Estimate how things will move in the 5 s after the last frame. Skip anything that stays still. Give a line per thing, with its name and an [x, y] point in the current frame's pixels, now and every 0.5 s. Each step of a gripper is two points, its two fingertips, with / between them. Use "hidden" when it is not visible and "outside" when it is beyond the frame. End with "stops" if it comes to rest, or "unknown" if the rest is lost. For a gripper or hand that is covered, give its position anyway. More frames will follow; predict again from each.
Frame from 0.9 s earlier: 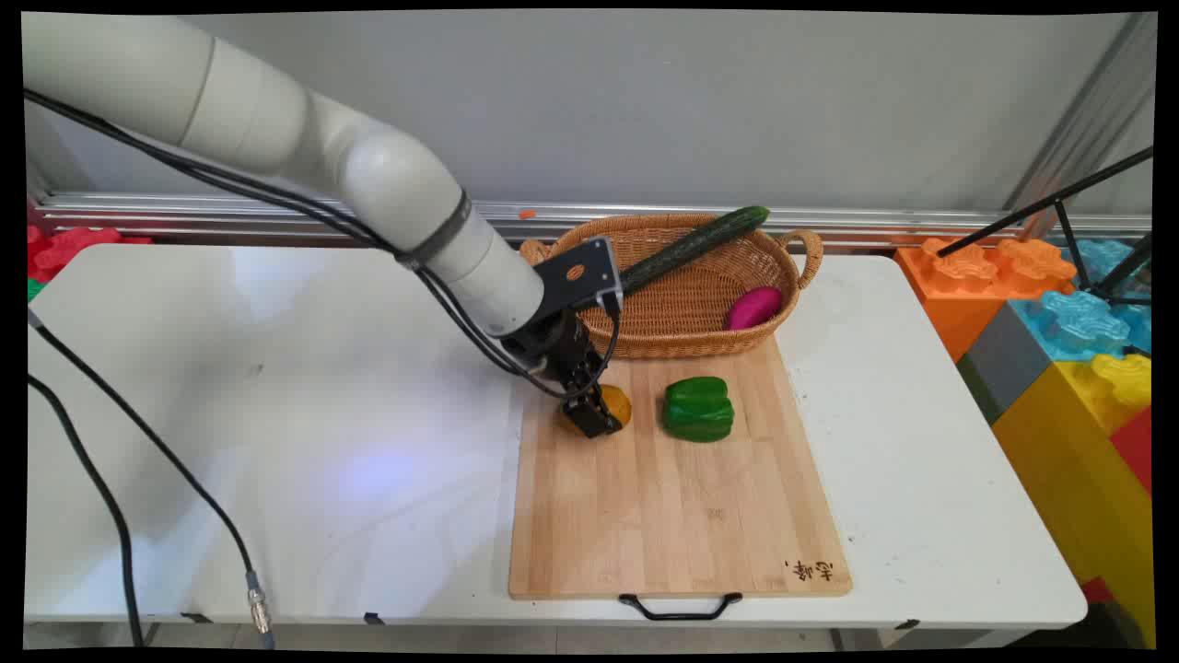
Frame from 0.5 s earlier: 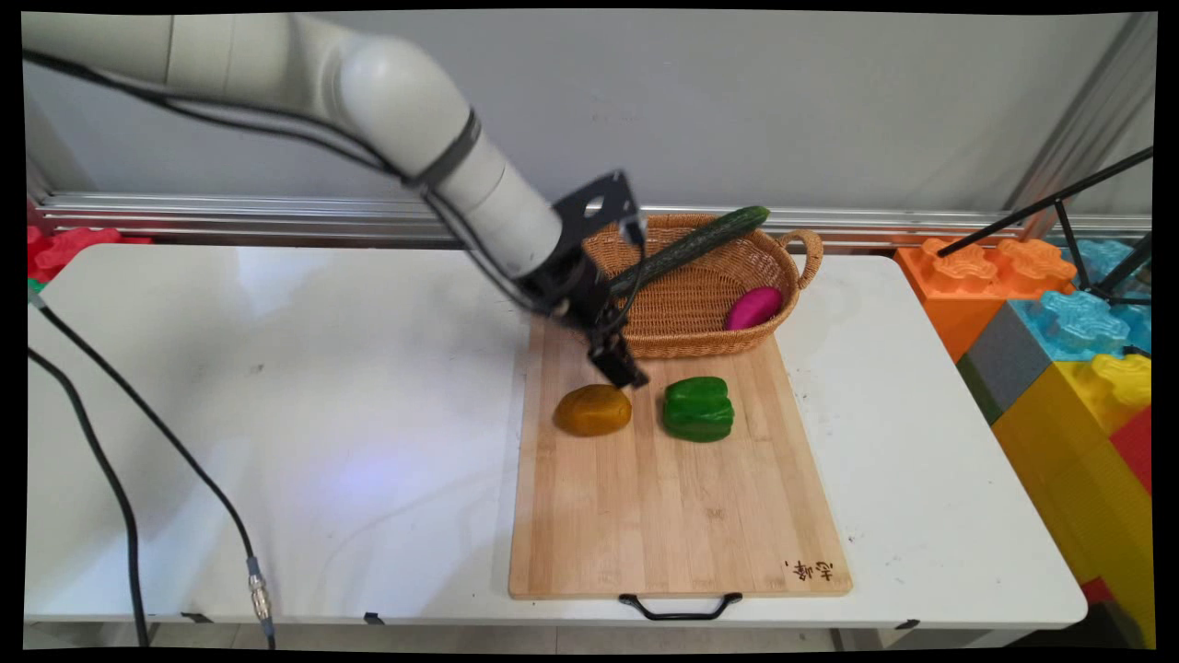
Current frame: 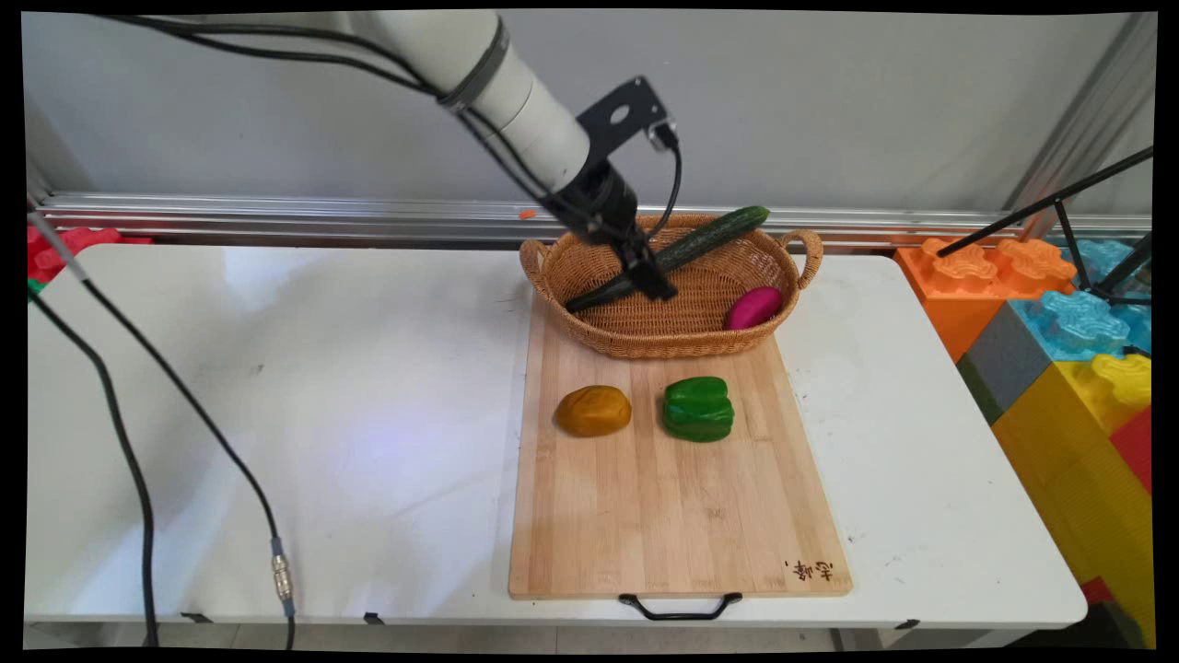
long green cucumber: [670, 258] [670, 258] [670, 258] [671, 258] [675, 257] [686, 247] [726, 202] [777, 229] [777, 326] [753, 395] [726, 449]
black two-finger gripper: [663, 296]/[650, 274] [670, 269]/[656, 250] [673, 269]/[658, 251] [678, 272]/[662, 252] [678, 269]/[664, 252] [686, 259]/[675, 244] [725, 216]/[714, 200] [773, 248]/[760, 228] [775, 348]/[763, 324] [745, 419]/[736, 391] [708, 475]/[702, 444]

